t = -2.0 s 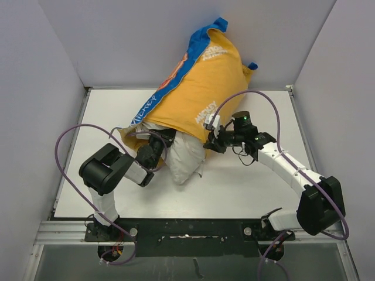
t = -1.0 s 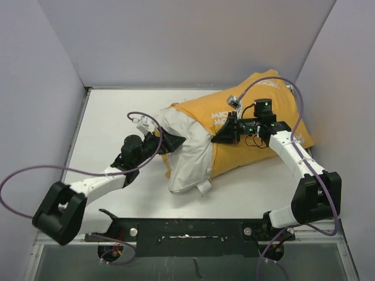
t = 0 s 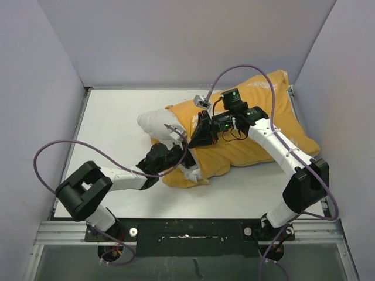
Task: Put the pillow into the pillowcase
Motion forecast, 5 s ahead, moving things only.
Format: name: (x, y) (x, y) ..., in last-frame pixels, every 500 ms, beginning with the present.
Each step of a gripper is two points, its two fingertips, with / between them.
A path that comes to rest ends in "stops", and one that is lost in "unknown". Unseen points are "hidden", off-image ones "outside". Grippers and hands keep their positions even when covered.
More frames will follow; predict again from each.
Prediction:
yellow pillowcase: (241, 132) (241, 133) (254, 115) (251, 89) (240, 91) (230, 110) (227, 117) (228, 114) (234, 120) (262, 137) (263, 139)
white pillow: (233, 131) (236, 132) (247, 112) (245, 87) (235, 90) (225, 108) (221, 115) (222, 112) (229, 117) (260, 134) (261, 136)
robot's left gripper: (204, 153)/(205, 154) (214, 153)/(215, 154) (228, 129)/(229, 130) (229, 114)/(230, 114) (215, 113)/(217, 113) (209, 141)/(210, 141) (210, 140)/(212, 141) (215, 139)/(216, 140) (219, 125)/(220, 125) (228, 137)/(229, 137) (233, 141)/(234, 141)
robot's right gripper: (187, 146)/(187, 146) (189, 149)/(189, 149) (193, 130)/(193, 130) (194, 137)/(194, 136) (190, 138)/(189, 137) (189, 152)/(188, 147) (220, 157)/(225, 137) (216, 154)/(218, 150) (205, 144)/(205, 143) (216, 164)/(216, 162) (230, 149)/(236, 123)

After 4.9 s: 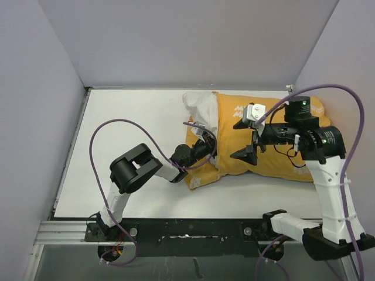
yellow pillowcase: (262, 138) (268, 141) (272, 143) (272, 144) (271, 149) (272, 150) (272, 152) (272, 152) (275, 151) (277, 150) (279, 149)
white pillow: (260, 135) (266, 138) (268, 139) (268, 140) (268, 144) (268, 146) (268, 147) (269, 148) (271, 147) (273, 146) (275, 145)
robot's left gripper: (232, 140)/(233, 141) (239, 143)/(239, 143) (237, 147)/(239, 149) (209, 152)/(216, 163) (179, 153)/(185, 155) (197, 165)/(204, 165) (218, 155)/(218, 155) (222, 152)/(223, 152) (223, 153)/(224, 153) (222, 155)/(229, 154) (214, 158)/(220, 157)
robot's right gripper: (229, 154)/(232, 127) (212, 121)/(230, 109) (222, 130)/(234, 120) (234, 127)/(235, 126) (233, 132)/(234, 130) (232, 133)/(233, 131) (224, 144)/(227, 135) (222, 156)/(220, 130) (232, 156)/(232, 153) (249, 144)/(250, 142) (248, 147)/(248, 145)

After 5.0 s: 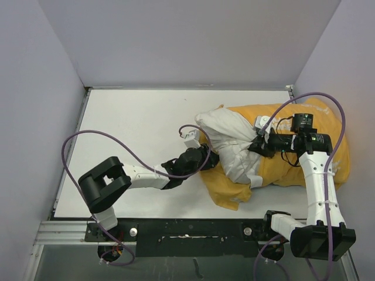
yellow pillowcase: (279, 149) (280, 149) (279, 150) (275, 153) (270, 155) stops
white pillow: (275, 145) (275, 145) (275, 146) (272, 149) (267, 152) (265, 152) stops
robot's left gripper: (215, 158)/(220, 157) (214, 170)/(224, 168) (222, 167)/(223, 167) (203, 166)/(204, 166) (189, 172)/(190, 173) (180, 177)/(184, 177) (189, 169)/(200, 169) (194, 171)/(202, 170) (200, 172)/(201, 172) (197, 172)/(198, 172) (186, 178)/(186, 178)
robot's right gripper: (248, 147)/(248, 145) (247, 147)/(248, 146) (247, 149)/(247, 147) (241, 158)/(242, 157) (235, 167)/(235, 165) (226, 176)/(225, 174) (225, 176)/(224, 175) (226, 177)/(226, 175) (226, 174)/(225, 167) (215, 188)/(210, 174) (219, 170)/(219, 169)

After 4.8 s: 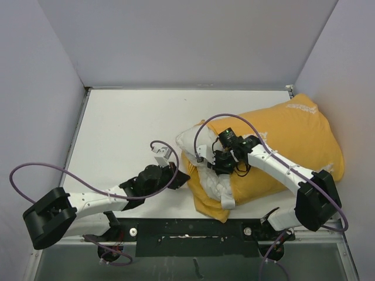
robot's left gripper: (189, 177)/(190, 177) (189, 177)/(189, 177) (179, 181)/(189, 180) (193, 170)/(196, 170) (188, 168)/(188, 168) (188, 171)/(189, 171) (177, 176)/(185, 176) (181, 180)/(194, 177) (184, 176)/(185, 175) (186, 175)/(187, 175) (167, 137)/(180, 148)
robot's right gripper: (219, 172)/(219, 171) (216, 170)/(216, 169) (214, 170)/(214, 169) (214, 170)/(214, 169) (213, 171)/(213, 170) (212, 172)/(212, 171) (210, 174)/(210, 173) (210, 174)/(210, 173) (211, 173)/(211, 172) (208, 176)/(209, 171) (213, 177)/(206, 160)

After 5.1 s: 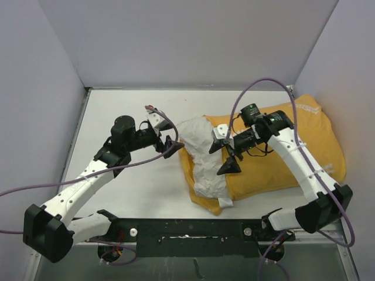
yellow pillowcase: (265, 153) (265, 153) (227, 147) (164, 160) (133, 168) (139, 157) (136, 147) (136, 146) (135, 146) (119, 149) (112, 151)
white pillow: (262, 152) (262, 152) (226, 149) (167, 160) (139, 163) (144, 153) (141, 144) (141, 143) (141, 143) (123, 147) (118, 149)
robot's left gripper: (173, 126)/(184, 144) (220, 122)/(213, 145) (206, 143)/(206, 145) (191, 179)/(192, 180) (188, 151)/(189, 152) (206, 130)/(206, 130) (194, 138)/(202, 151) (212, 118)/(222, 134) (216, 129)/(220, 148) (184, 141)/(185, 142) (182, 141)/(183, 142)
robot's right gripper: (217, 173)/(210, 153) (257, 161)/(269, 142) (242, 144)/(242, 143) (172, 128)/(172, 119) (232, 128)/(243, 112) (211, 156)/(213, 153) (195, 159)/(197, 157) (228, 139)/(235, 128) (239, 139)/(249, 139) (218, 146)/(227, 143) (199, 144)/(206, 140)

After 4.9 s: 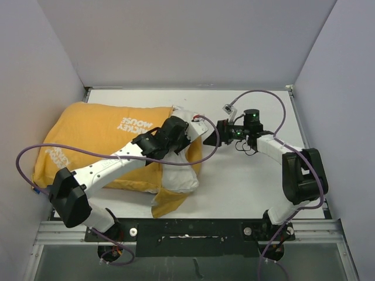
yellow pillowcase: (112, 151) (110, 152) (110, 153) (110, 153) (110, 153) (110, 153) (110, 153) (115, 151) (118, 152) (130, 149) (142, 146)
white pillow: (118, 149) (116, 150) (116, 150) (116, 151) (115, 151) (115, 151) (115, 151) (121, 149) (125, 150) (133, 146) (141, 143)
robot's left gripper: (181, 140)/(182, 142) (179, 137)/(180, 139) (179, 140)/(180, 141) (179, 141)/(180, 142) (180, 141)/(181, 142) (180, 141)/(181, 143) (180, 142)/(181, 143) (180, 142)/(181, 143) (187, 149)/(187, 150) (191, 147)/(191, 148) (195, 152)/(195, 153)
robot's right gripper: (203, 143)/(211, 140) (193, 149)/(200, 146) (197, 139)/(199, 136) (185, 153)/(189, 153) (186, 148)/(189, 147) (183, 155)/(186, 154) (178, 161)/(181, 161) (194, 147)/(195, 147) (192, 146)/(192, 146) (197, 136)/(197, 136) (218, 122)/(218, 122)

